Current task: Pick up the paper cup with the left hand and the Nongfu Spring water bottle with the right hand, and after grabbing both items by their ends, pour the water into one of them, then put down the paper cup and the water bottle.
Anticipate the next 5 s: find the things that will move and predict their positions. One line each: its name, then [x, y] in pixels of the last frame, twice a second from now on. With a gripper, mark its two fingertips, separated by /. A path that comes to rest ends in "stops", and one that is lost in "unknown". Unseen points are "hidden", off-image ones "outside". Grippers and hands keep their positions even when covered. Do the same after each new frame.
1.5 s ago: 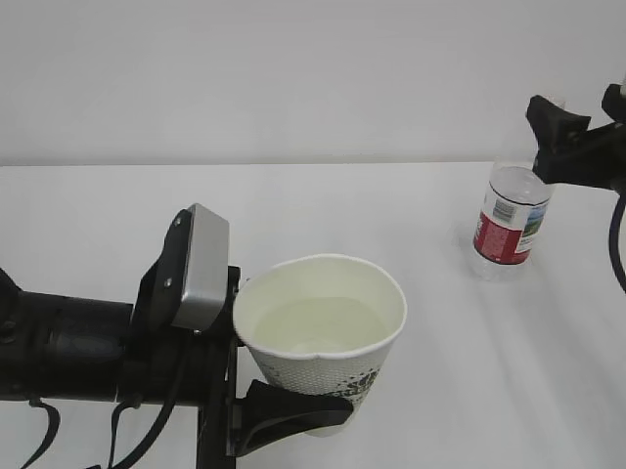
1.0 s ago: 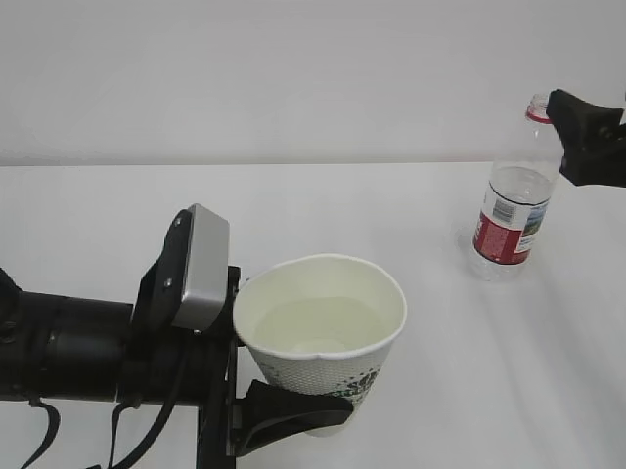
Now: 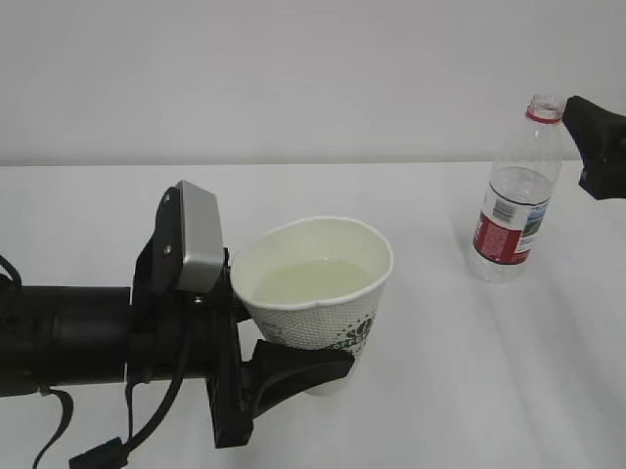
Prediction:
white paper cup: [314, 301] [275, 265] [236, 229] [197, 196] [156, 177] [115, 157] [84, 169] [60, 185] [40, 193] [31, 171] [47, 193]
robot's left gripper: [322, 302]/[342, 355] [305, 272]/[331, 316] [253, 234]/[281, 266] [202, 208]/[232, 231] [150, 187]/[184, 204] [118, 175]/[156, 188] [87, 192]/[125, 201] [67, 202]/[105, 205] [34, 218]/[72, 218] [28, 194]/[65, 194] [43, 216]/[79, 215]
robot's right gripper: [578, 115]/outside [577, 118]/outside [577, 118]/outside [577, 118]/outside [577, 118]/outside [577, 118]/outside [577, 119]/outside [576, 122]/outside [573, 131]/outside [572, 137]/outside [569, 147]/outside

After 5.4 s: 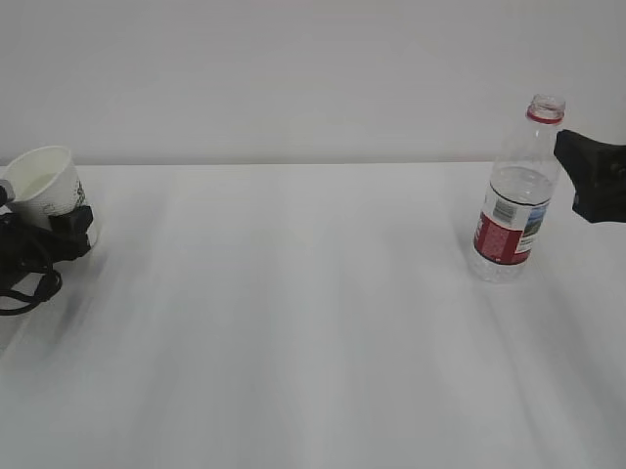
robot's left gripper: [45, 216]/[81, 215] [49, 221]/[98, 222] [39, 267]/[90, 270] [4, 236]/[59, 240] outside/[25, 197] outside outside outside outside stops
robot's right gripper: [569, 148]/outside [567, 156]/outside [566, 156]/outside [566, 157]/outside [569, 156]/outside [607, 127]/outside outside outside outside outside outside

